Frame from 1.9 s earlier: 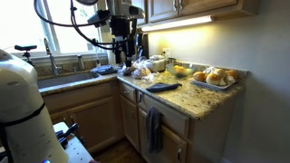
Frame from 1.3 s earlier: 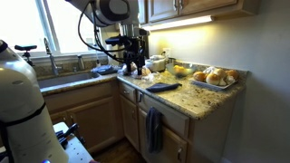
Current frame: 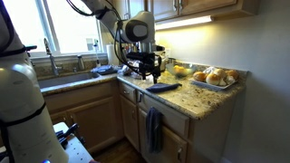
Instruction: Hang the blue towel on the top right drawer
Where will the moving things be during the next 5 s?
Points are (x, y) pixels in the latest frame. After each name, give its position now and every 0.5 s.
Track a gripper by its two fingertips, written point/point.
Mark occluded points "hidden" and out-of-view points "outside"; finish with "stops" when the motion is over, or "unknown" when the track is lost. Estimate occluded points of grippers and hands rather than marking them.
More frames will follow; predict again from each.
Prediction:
blue towel: (162, 87) (162, 87) (162, 87) (162, 87) (162, 87) (162, 87) (162, 87) (162, 87) (161, 87) (159, 86) (154, 83)
gripper: (155, 83)/(145, 80) (164, 84)/(153, 80) (165, 83)/(155, 79) (170, 85)/(160, 80) (177, 87)/(167, 82) (178, 88)/(168, 84) (178, 89)/(169, 84) (177, 88)/(172, 85) (174, 87)/(173, 86) (171, 81)/(170, 81) (161, 75)/(160, 75)

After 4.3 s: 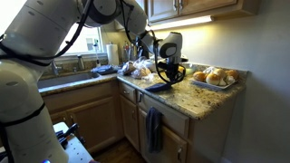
blue towel: (160, 87) (156, 84) (149, 83) (149, 83) (142, 80) (128, 78) (124, 83) (121, 89) (117, 93) (112, 98) (114, 105)
gripper: (173, 84)/(172, 84) (165, 77)/(164, 76) (156, 75)/(155, 75) (156, 76)/(155, 75) (148, 71)/(147, 71) (134, 66)/(133, 66) (128, 75)/(127, 74) (127, 82)/(126, 81) (125, 82)/(124, 82) (118, 87)/(117, 87) (121, 95)/(120, 95)

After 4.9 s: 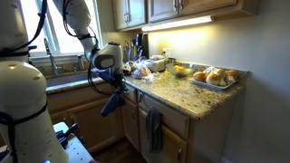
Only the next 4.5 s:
blue towel: (114, 104) (116, 109) (120, 112) (122, 113) (123, 113) (127, 113) (128, 116) (132, 120) (139, 120) (139, 119)
gripper: (120, 93)/(119, 93) (122, 99)/(121, 98) (126, 102)/(125, 101) (128, 103)/(127, 103) (128, 103)/(127, 102) (133, 104)/(132, 103) (133, 107)/(132, 106) (137, 110)/(135, 108) (138, 111)/(133, 106) (134, 107)/(126, 101)

